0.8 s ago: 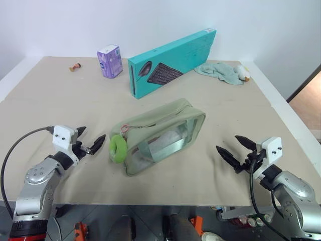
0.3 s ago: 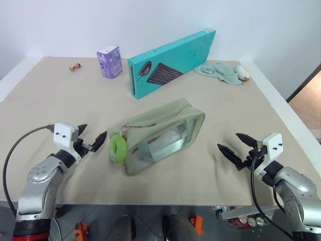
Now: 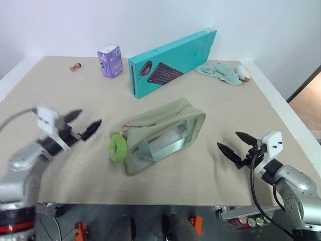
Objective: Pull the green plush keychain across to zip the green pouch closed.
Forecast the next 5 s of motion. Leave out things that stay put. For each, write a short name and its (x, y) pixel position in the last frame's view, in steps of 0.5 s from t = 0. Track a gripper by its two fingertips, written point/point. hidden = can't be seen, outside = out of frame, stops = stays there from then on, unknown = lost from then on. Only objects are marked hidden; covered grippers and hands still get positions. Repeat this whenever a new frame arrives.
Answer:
green pouch: (157, 136) (157, 136) (157, 136) (157, 136) (156, 133) (169, 128) (181, 127) stops
green plush ring keychain: (118, 148) (118, 148) (118, 148) (118, 148) (113, 138) (124, 121) (136, 115) (137, 116) (134, 115) (139, 98) (162, 94)
left gripper: (82, 110)/(102, 119) (110, 109)/(120, 130) (124, 108)/(130, 133) (125, 106)/(133, 131) (125, 102)/(134, 126) (127, 96)/(138, 119) (127, 97)/(139, 117) (127, 104)/(140, 121) (129, 112)/(137, 121) (133, 100)/(138, 103) (156, 95)/(160, 99)
right gripper: (235, 132)/(217, 143) (225, 127)/(209, 140) (211, 109)/(200, 130) (200, 105)/(193, 123) (196, 111)/(191, 120) (210, 114)/(206, 119) (222, 117)/(218, 122) (223, 120)/(219, 124) stops

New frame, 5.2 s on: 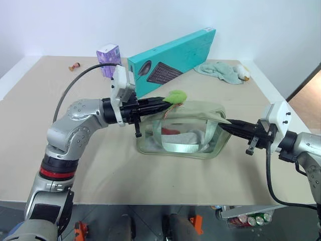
green pouch: (183, 129) (183, 129) (183, 129) (183, 130) (184, 130) (187, 131) (187, 131) (188, 131) (191, 131) (193, 131) (194, 131)
green plush ring keychain: (175, 98) (174, 107) (174, 107) (173, 107) (174, 108) (178, 110) (179, 110) (181, 101) (206, 94) hidden hidden
left gripper: (169, 99)/(173, 103) (167, 102)/(170, 123) (139, 112)/(144, 130) (147, 116)/(149, 119) (148, 116)/(151, 119) (152, 117)/(154, 120) (152, 116)/(155, 119) (153, 116)/(156, 119) (155, 116)/(158, 119) (158, 116)/(160, 119) (159, 116)/(162, 119)
right gripper: (222, 119)/(218, 124) (222, 119)/(218, 124) (223, 119)/(219, 124) (221, 119)/(217, 124) (229, 115)/(220, 136) (187, 98)/(178, 130) (185, 106)/(183, 119) (188, 100)/(186, 105) (214, 91)/(211, 96) (224, 107)/(221, 112) (233, 129)/(230, 133)

